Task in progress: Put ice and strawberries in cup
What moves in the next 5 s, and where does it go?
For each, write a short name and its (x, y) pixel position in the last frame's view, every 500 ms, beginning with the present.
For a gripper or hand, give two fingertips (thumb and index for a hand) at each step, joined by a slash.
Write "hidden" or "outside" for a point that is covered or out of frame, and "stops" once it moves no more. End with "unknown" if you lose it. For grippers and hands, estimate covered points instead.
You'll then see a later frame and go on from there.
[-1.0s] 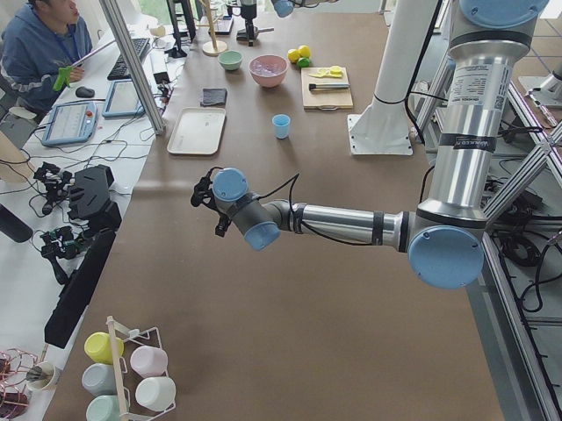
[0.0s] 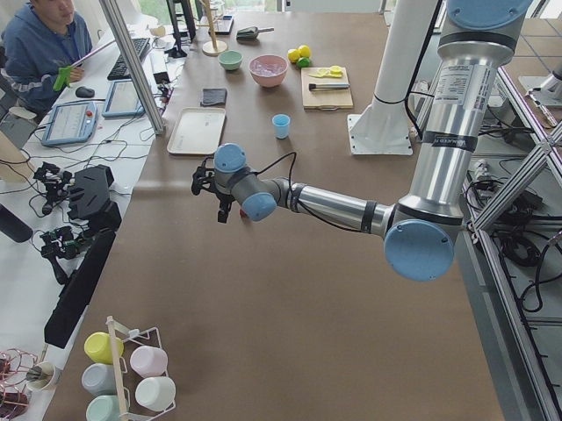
robot's left gripper: (223, 220)/(230, 197) (233, 216)/(238, 196) (233, 219)/(237, 201) (235, 217)/(239, 202) (239, 217)/(243, 202) (241, 218)/(244, 206) (243, 195)/(245, 188) (250, 155)/(251, 148) (270, 128)/(270, 121) (279, 113)/(279, 106) (279, 114)/(279, 102)

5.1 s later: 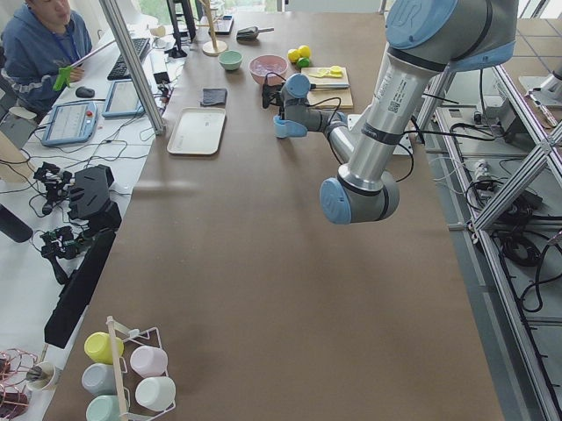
green-handled reacher tool: (80, 62) (80, 62) (80, 62) (80, 62) (80, 62) (80, 62) (80, 62) (80, 62) (80, 62) (74, 58) (67, 52)
hand on the left: outside outside outside outside outside outside outside (39, 46)/(35, 43) (62, 72)/(65, 77) stops
robot's left gripper: (279, 115)/(279, 102) (274, 125)/(274, 104) (250, 166)/(252, 145) (228, 206)/(231, 183) (211, 245)/(220, 218) (219, 278)/(226, 248) (234, 294)/(238, 263) stops

